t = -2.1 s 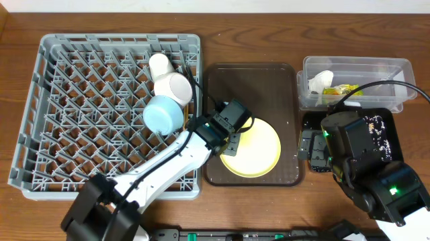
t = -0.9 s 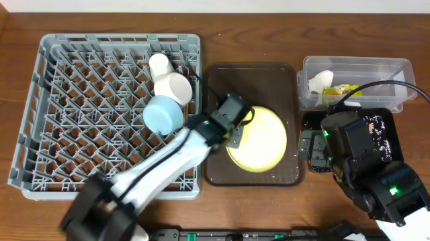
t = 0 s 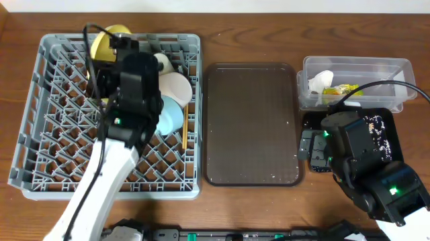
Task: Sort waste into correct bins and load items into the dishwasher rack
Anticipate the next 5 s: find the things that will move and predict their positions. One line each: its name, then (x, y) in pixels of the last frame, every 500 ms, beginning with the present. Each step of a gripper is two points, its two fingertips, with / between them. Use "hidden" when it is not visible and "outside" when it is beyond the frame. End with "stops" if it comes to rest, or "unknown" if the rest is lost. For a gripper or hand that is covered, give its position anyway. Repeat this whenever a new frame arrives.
yellow plate: (110, 64) (119, 72) (118, 73) (119, 75) (131, 85) (149, 97) stops
robot's left gripper: (89, 63)/(90, 64) (101, 66)/(102, 66) (101, 64)/(102, 65) (102, 66)/(103, 66) (119, 77)/(123, 78) (163, 84)/(178, 90) (153, 70)/(184, 69) (104, 81)/(138, 69) (108, 102)/(142, 91) (108, 111)/(142, 101) (108, 111)/(143, 101)
robot's right gripper: (304, 133)/(345, 137) (304, 133)/(345, 137) (304, 133)/(345, 137) (304, 133)/(345, 137) (304, 133)/(345, 137) (304, 133)/(345, 137) (304, 133)/(345, 137) (304, 133)/(345, 137) (304, 133)/(345, 137) (311, 135)/(351, 141) (336, 126)/(367, 135)

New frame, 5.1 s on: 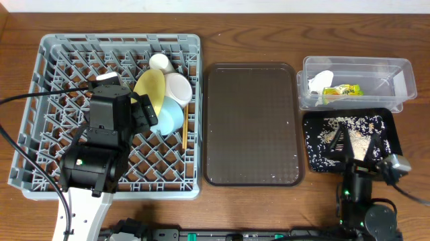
robot's left gripper: (108, 111)/(143, 101) (108, 111)/(143, 101) (108, 111)/(143, 101) (108, 111)/(143, 101) (108, 111)/(143, 101) (108, 111)/(143, 101) (84, 147)/(122, 135) (66, 195)/(105, 184) (73, 193)/(109, 181) (83, 145)/(114, 138) (107, 130)/(135, 125)
robot's right gripper: (344, 125)/(374, 135) (322, 130)/(360, 132) (315, 137)/(354, 136) stops

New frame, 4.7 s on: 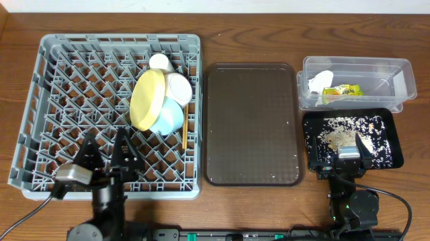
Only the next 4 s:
robot's left gripper: (92, 133)/(122, 128) (112, 131)/(140, 126) (123, 137)/(149, 131) (117, 140)/(147, 134) (117, 138)/(149, 136) stops

